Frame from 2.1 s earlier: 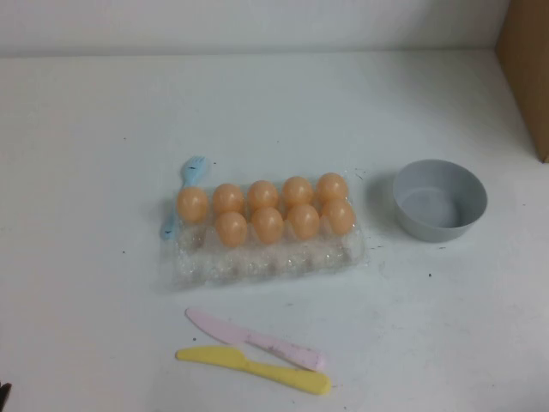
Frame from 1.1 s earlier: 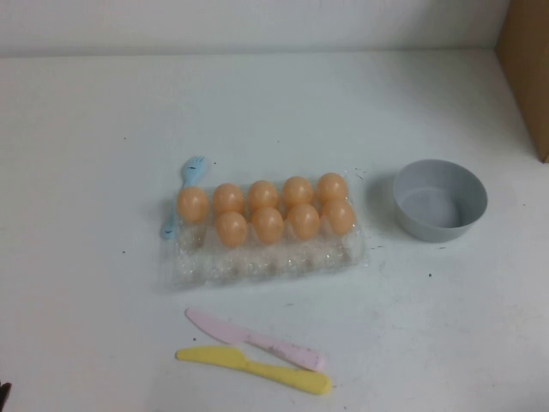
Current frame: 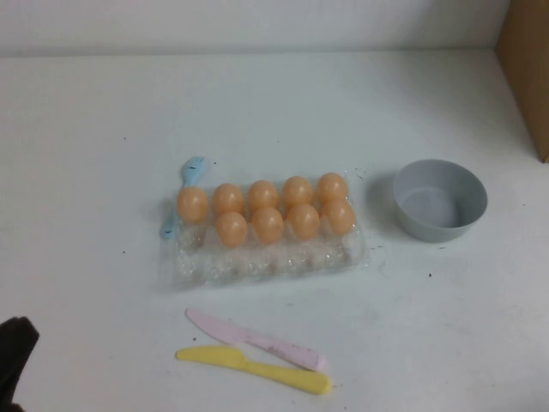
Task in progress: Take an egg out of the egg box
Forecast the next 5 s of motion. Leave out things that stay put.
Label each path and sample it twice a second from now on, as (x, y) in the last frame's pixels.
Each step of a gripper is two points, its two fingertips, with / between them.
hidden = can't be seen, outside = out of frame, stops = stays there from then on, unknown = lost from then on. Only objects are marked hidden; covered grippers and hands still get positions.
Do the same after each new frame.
brown egg: (231, 229) (231, 229) (231, 229) hidden hidden (231, 229) (231, 229) (233, 228) (232, 227) (230, 217) (303, 193)
robot's left gripper: (25, 333)/(25, 333) (68, 227)/(68, 227) (119, 174)/(119, 174) (207, 206)/(209, 210) (229, 193)/(245, 228) (219, 209)/(232, 239) (227, 211)/(239, 240) (227, 213)/(238, 243) (226, 218)/(234, 239) (222, 201)/(229, 223) (271, 143)/(281, 167)

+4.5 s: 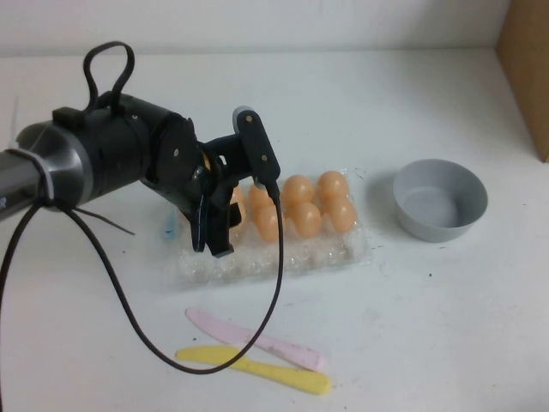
brown egg: (230, 217) (303, 193) (376, 169) (420, 159) (421, 171) (423, 183) (421, 207) (429, 215) (421, 210) stops
robot's left gripper: (222, 201)/(229, 223) (271, 143)/(281, 167) (396, 136)/(409, 156) (404, 159)/(420, 176) (408, 174)/(423, 190) (406, 178)/(423, 195) (401, 170)/(425, 196) (333, 122)/(335, 124) (158, 137)/(159, 137) (20, 273)/(21, 273) (3, 353)/(3, 353)

